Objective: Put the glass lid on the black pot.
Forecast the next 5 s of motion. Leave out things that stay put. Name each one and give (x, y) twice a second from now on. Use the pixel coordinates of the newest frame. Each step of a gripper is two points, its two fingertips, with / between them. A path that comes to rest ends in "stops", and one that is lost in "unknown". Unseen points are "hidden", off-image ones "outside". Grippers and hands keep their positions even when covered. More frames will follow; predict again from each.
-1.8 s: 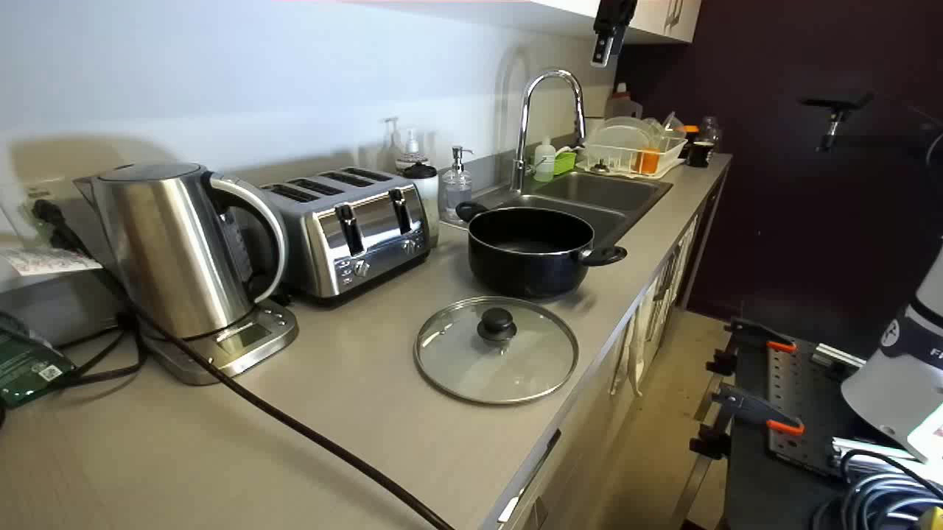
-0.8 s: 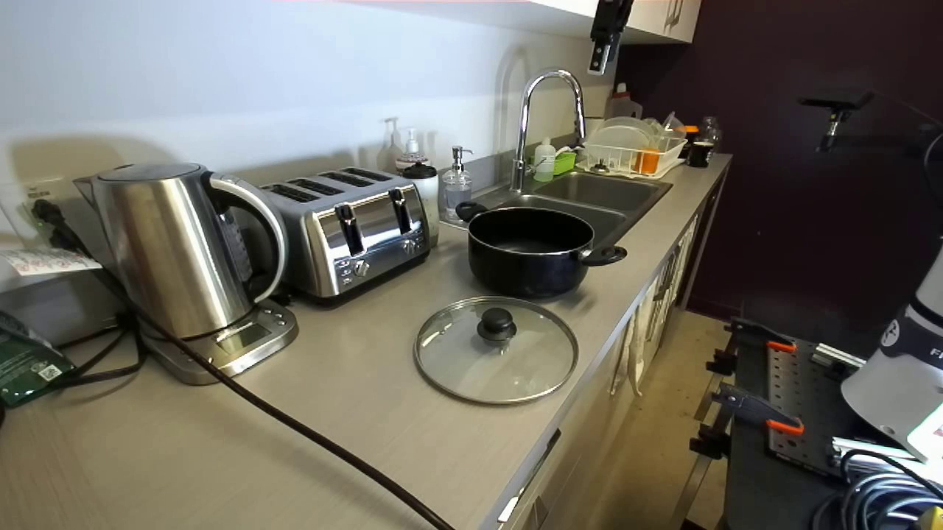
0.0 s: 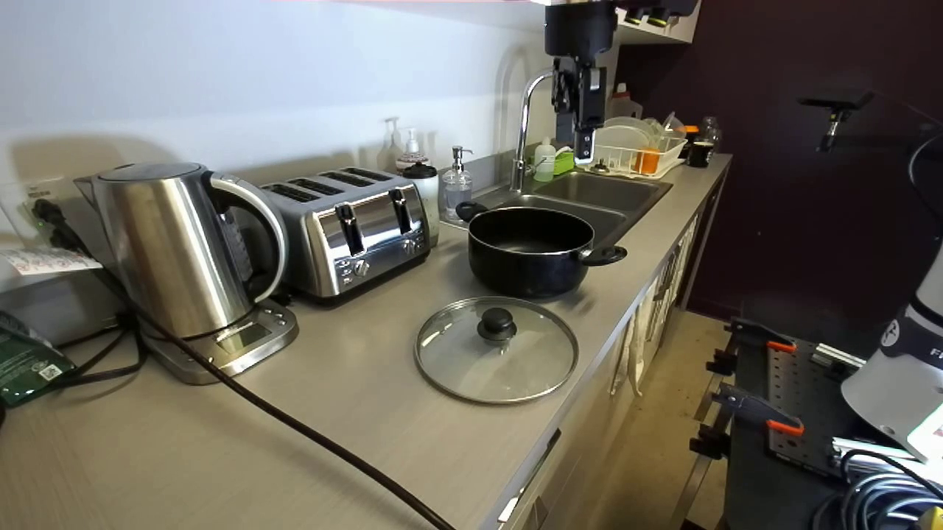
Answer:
black robot gripper: (584, 160)/(563, 146) (584, 223)/(544, 206) (573, 261)/(528, 244) (557, 279)/(510, 263) (541, 296)/(493, 282) (523, 313)/(473, 297) (516, 319)/(466, 303) (523, 323)/(474, 307) (518, 324)/(478, 310) (510, 325)/(481, 313) (502, 325)/(483, 317)

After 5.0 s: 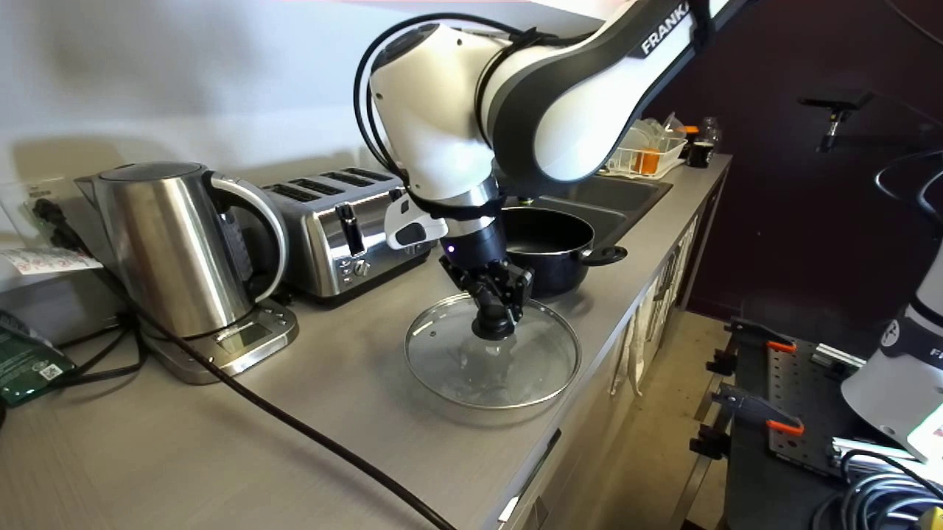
glass lid with black knob: (492, 349) (496, 319) (502, 261) (518, 236) (533, 211) (542, 206) (546, 212) (539, 218) (529, 224) stops
black robot gripper: (502, 325)/(483, 317) (512, 297)/(489, 288) (523, 239)/(501, 230) (536, 216)/(517, 208) (548, 193)/(533, 185) (559, 189)/(546, 181) (560, 196)/(550, 188) (550, 205)/(541, 196) (537, 211)/(527, 203) stops

